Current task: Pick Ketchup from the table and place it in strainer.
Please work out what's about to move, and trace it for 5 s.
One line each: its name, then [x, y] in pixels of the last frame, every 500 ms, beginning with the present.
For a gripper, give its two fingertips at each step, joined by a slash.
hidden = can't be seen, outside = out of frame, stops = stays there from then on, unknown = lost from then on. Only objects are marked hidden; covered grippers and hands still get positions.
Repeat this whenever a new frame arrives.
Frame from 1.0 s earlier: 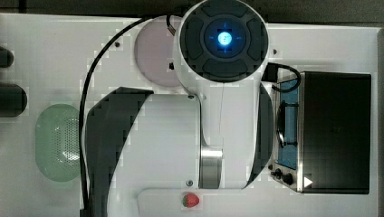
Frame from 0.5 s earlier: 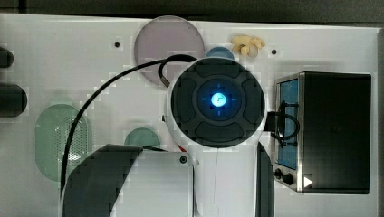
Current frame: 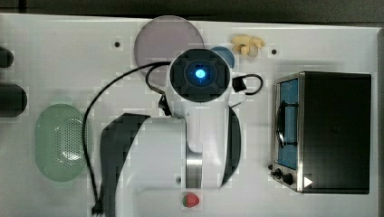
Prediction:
red ketchup bottle: hidden [184, 123] [184, 123] [186, 123] [187, 123] [184, 117] [174, 106] [144, 109] [101, 121] [60, 133] [66, 141]
gripper: [208, 125]/[175, 111] [207, 124]/[178, 124] [202, 121]/[174, 123] [197, 135]/[173, 137] [195, 132]/[177, 134] [197, 133]/[179, 135] [195, 119]/[171, 121] [150, 121]/[124, 124] [92, 136]/[68, 139] [60, 146]/[36, 146] [70, 148]/[41, 146]

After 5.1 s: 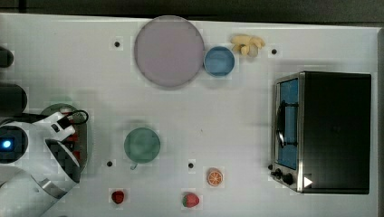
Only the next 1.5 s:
gripper: [70, 145]/[40, 142] [83, 109]/[47, 99] [167, 108]/[137, 84] [239, 122]/[214, 87]

